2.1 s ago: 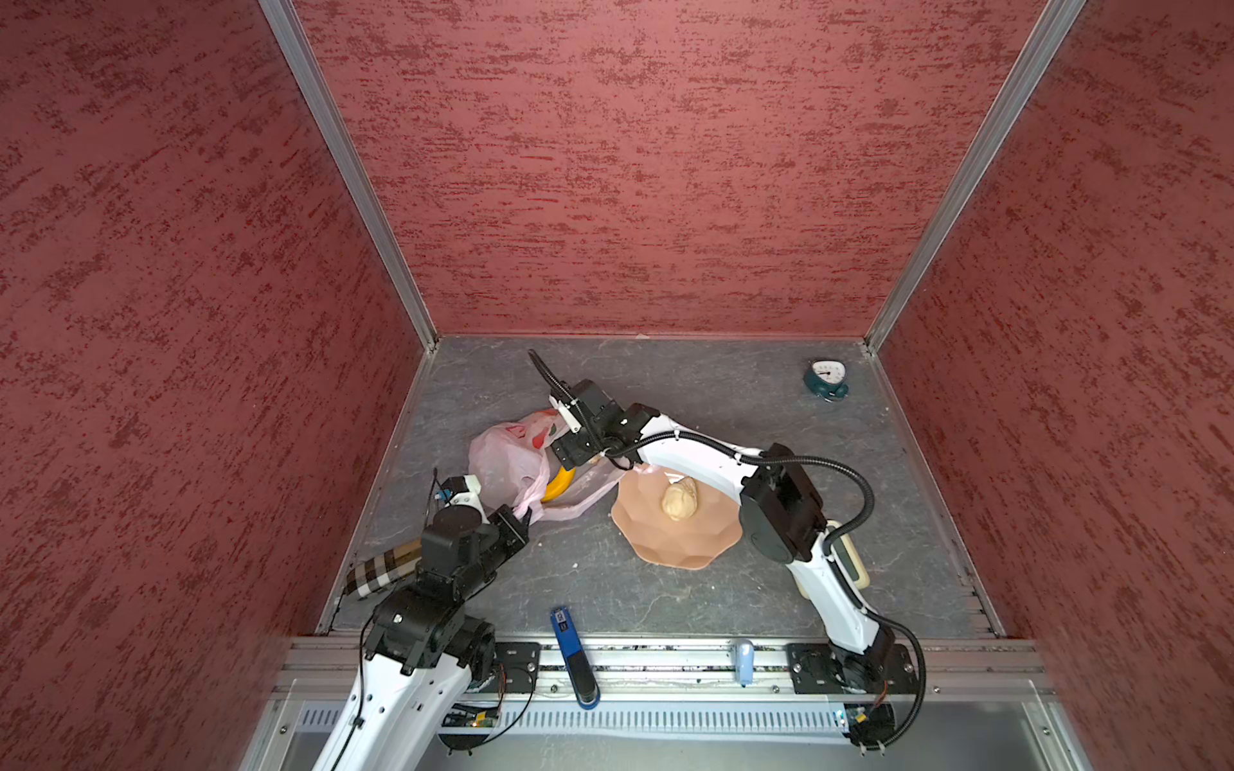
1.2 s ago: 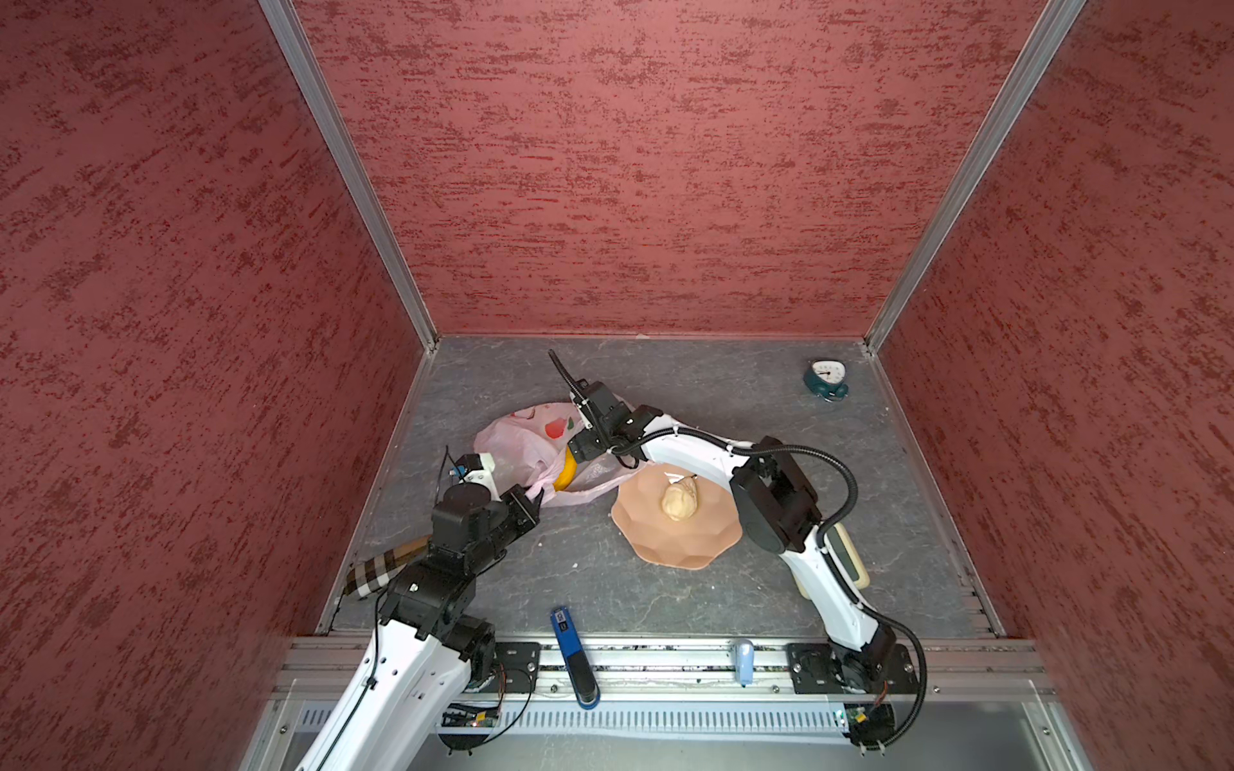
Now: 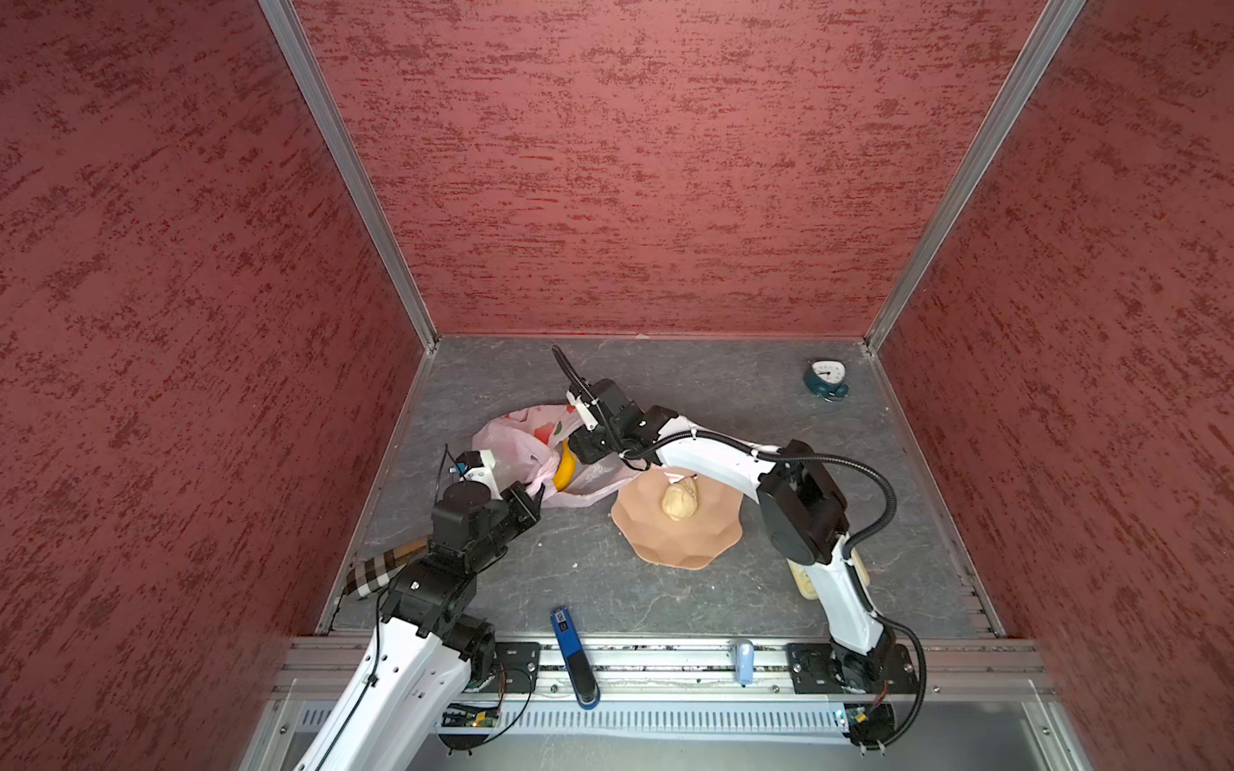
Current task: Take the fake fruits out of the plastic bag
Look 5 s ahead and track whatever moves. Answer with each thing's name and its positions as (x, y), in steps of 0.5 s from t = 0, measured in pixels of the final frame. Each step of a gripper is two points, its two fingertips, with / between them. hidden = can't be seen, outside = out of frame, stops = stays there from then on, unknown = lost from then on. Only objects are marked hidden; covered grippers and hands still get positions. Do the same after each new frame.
pink plastic bag: (551, 455) (557, 455) (565, 453) (576, 450) stops
beige round fruit: (575, 438) (569, 441) (582, 436) (658, 391) (722, 415) (728, 456) (718, 479) (708, 489) stops
robot's right gripper: (571, 446)/(592, 433) (562, 452)/(582, 437) (577, 442)/(597, 426) (643, 394)/(668, 380) (718, 422)/(746, 416) (717, 463)/(743, 459) (701, 483)/(726, 480) (694, 495)/(719, 492) stops

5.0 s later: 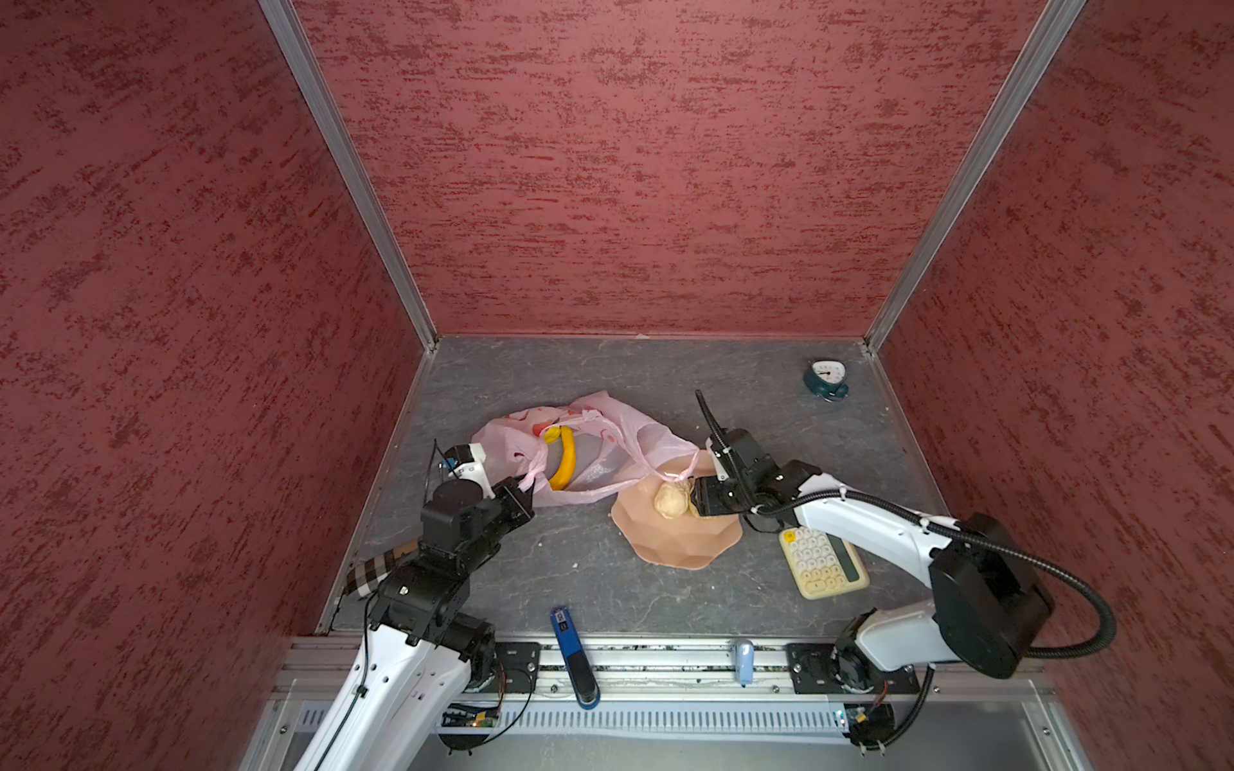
pink plastic bag: (578, 449) (578, 449) (577, 451) (554, 459) (550, 461) stops
robot's left gripper: (530, 478)/(532, 477) (529, 481)/(531, 480) (518, 498)/(520, 497) (520, 511)/(522, 510) (520, 521)/(520, 521) (508, 519)/(508, 519) (496, 527)/(497, 526) (502, 532)/(502, 532) (509, 531)/(509, 531) stops
robot's right gripper: (691, 500)/(718, 497) (689, 496)/(721, 492) (693, 444)/(721, 434) (596, 466)/(612, 453) (567, 503)/(581, 494) (563, 505)/(578, 495) (533, 476)/(551, 464) (514, 482)/(537, 464) (498, 477)/(524, 462) stops

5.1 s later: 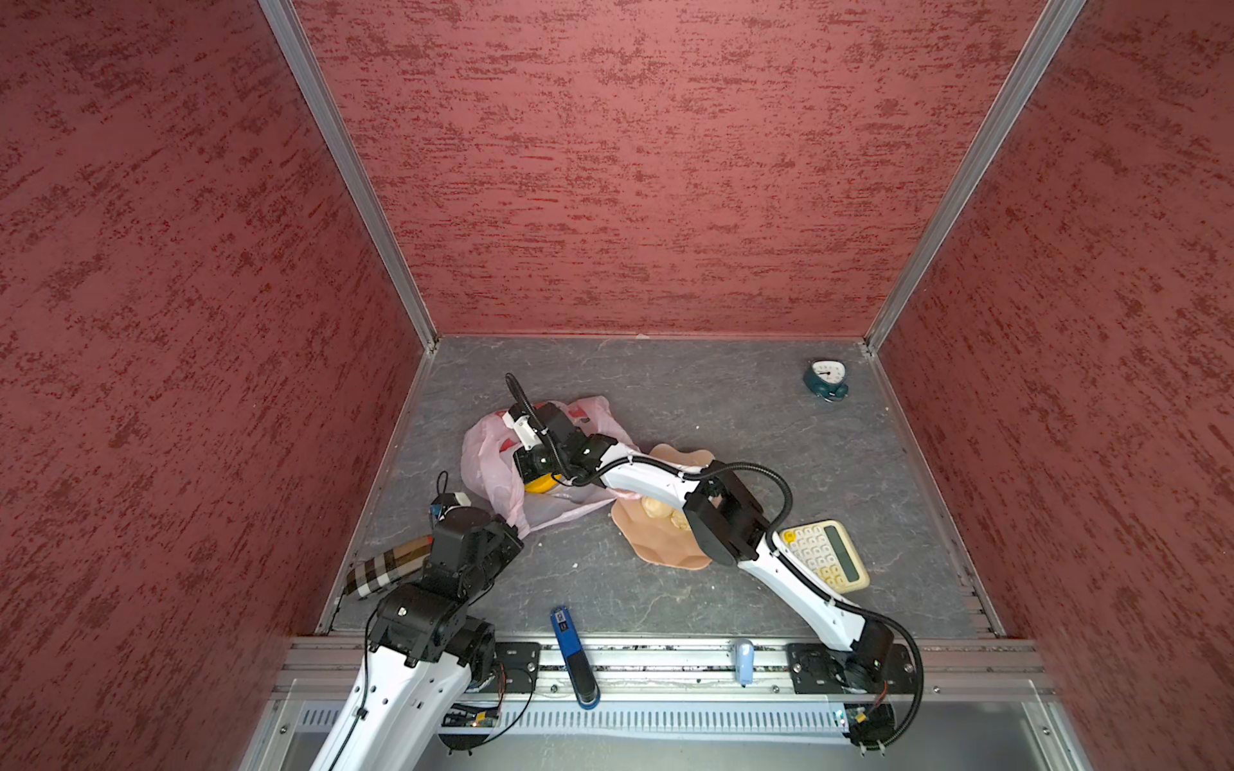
green round fruit: hidden hidden hidden hidden hidden (545, 476) (566, 453) (633, 425) (695, 439) (697, 457) (691, 466)
robot's left gripper: (515, 528)/(515, 528) (516, 525)/(516, 525) (512, 523)/(512, 522) (511, 518)/(512, 518) (512, 514)/(512, 514) (518, 498)/(519, 497) (524, 487)/(524, 487) stops
robot's right gripper: (488, 471)/(514, 461) (489, 472)/(509, 465) (493, 474)/(511, 467) (502, 477)/(520, 469) (501, 464)/(519, 455) (541, 487)/(560, 473) (564, 463)/(583, 447) (635, 432)/(657, 419) (699, 439)/(723, 434) (690, 459)/(712, 454) (685, 467)/(707, 463)

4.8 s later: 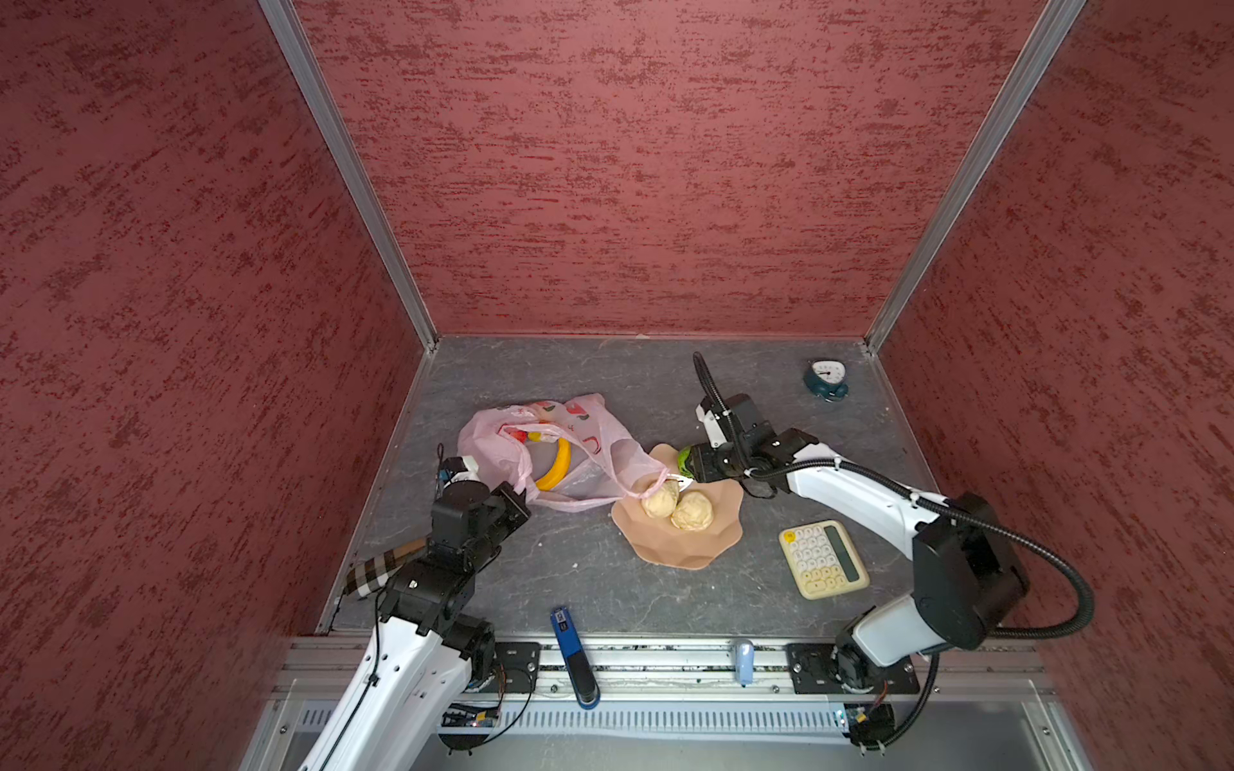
green round fruit: (692, 463) (688, 472) (688, 473) (690, 480) stops
robot's left gripper: (522, 488)/(523, 488) (523, 489)/(524, 489) (522, 491)/(522, 490) (521, 490)/(521, 490) (520, 490)/(520, 489) (524, 493)/(524, 493) (526, 499)/(526, 499) (525, 506)/(526, 506) stops
robot's right gripper: (687, 465)/(709, 460) (684, 476)/(706, 471) (684, 477)/(705, 473) (680, 478)/(707, 473) (683, 442)/(707, 437) (599, 434)/(616, 425) (553, 476)/(568, 469) (550, 479)/(567, 472) (557, 464)/(578, 459) (550, 457)/(572, 452) (554, 455)/(566, 453)

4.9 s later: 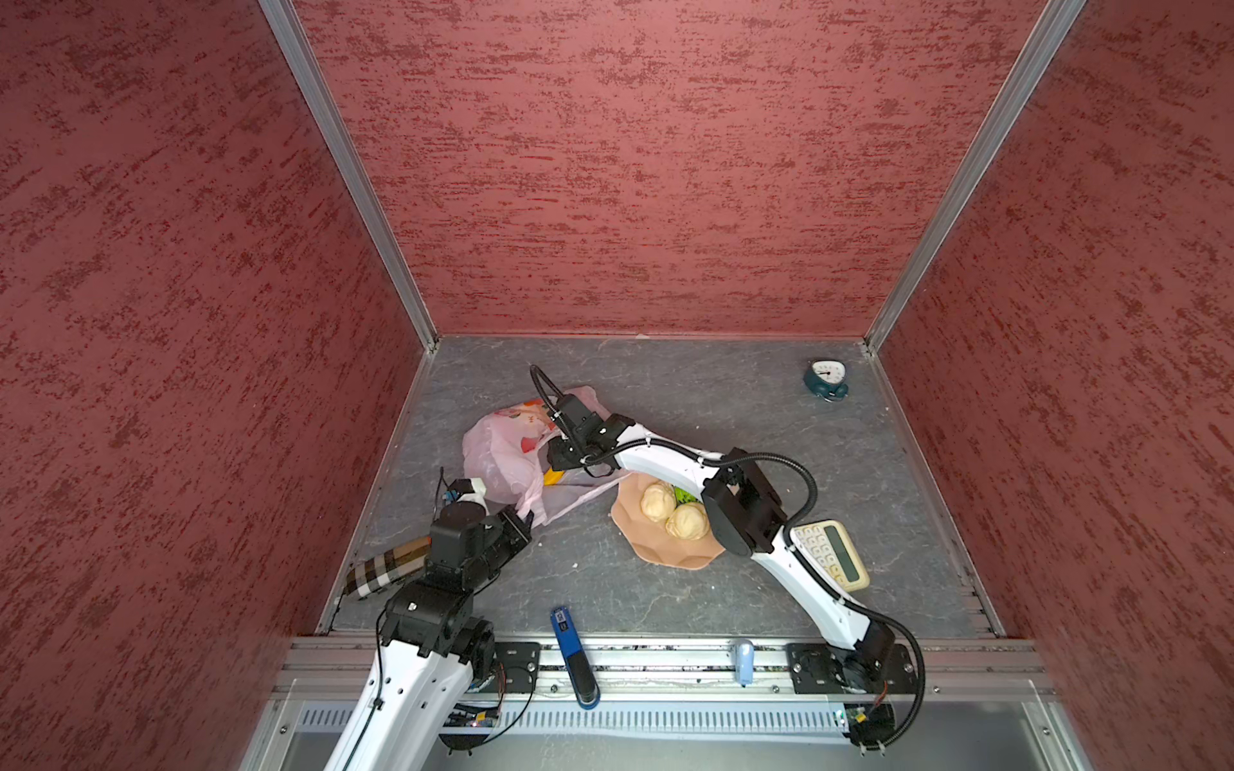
pink plastic bag: (542, 455) (549, 449) (551, 439) (550, 439) (548, 438) (550, 435) (552, 431) (560, 426) (572, 424) stops
yellow banana: (557, 459) (560, 445) (562, 424) (565, 426) (568, 427) (572, 440) (588, 454) (635, 459) (690, 472) (712, 497) (712, 500)
robot's left gripper: (531, 513)/(532, 513) (532, 509)/(533, 508) (533, 504)/(534, 503) (532, 507)/(533, 507) (533, 508)/(533, 508) (536, 495)/(536, 494) (534, 480)/(535, 479) (534, 462)/(535, 461) (539, 456)/(540, 456) stops
robot's right gripper: (552, 456)/(569, 453) (558, 452)/(569, 451) (558, 418)/(569, 418) (574, 421)/(586, 420) (578, 412)/(590, 411) (567, 416)/(578, 416) (589, 464)/(600, 462) (640, 454)/(651, 451) (694, 470)/(707, 470) (716, 500)/(730, 502) (715, 502)/(729, 505)

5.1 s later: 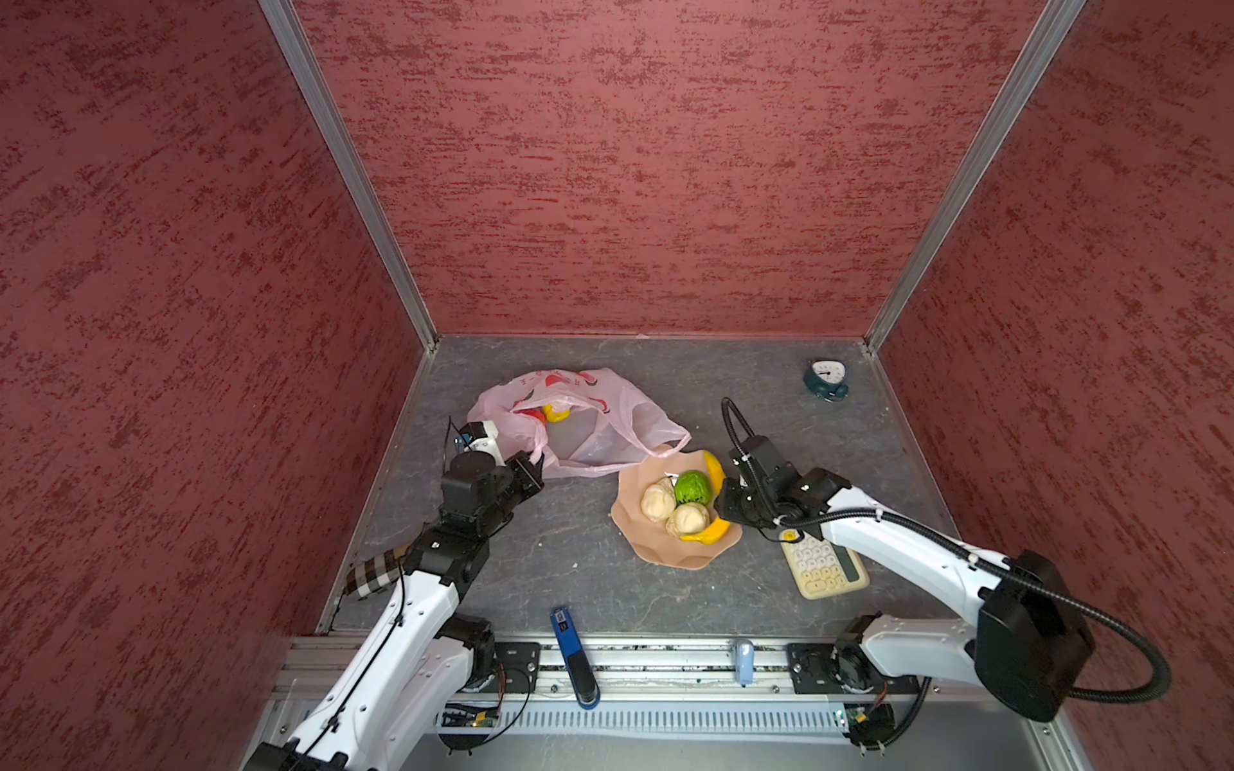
robot's left gripper: (540, 453)/(541, 453) (543, 454)/(544, 453) (542, 459)/(542, 459) (537, 484)/(538, 484) (534, 477)/(535, 476) (534, 467)/(534, 467) (533, 467)/(534, 466) (532, 494)/(532, 494) (534, 506)/(535, 506) (539, 510)/(540, 510) (550, 508)/(551, 508)
robot's right gripper: (715, 505)/(730, 509) (711, 509)/(729, 514) (701, 473)/(721, 475) (618, 438)/(634, 431) (561, 468)/(567, 465) (562, 468)/(565, 466) (560, 479)/(563, 477) (541, 451)/(552, 446) (536, 438)/(564, 428) (540, 419)/(571, 416) (544, 404)/(574, 407)

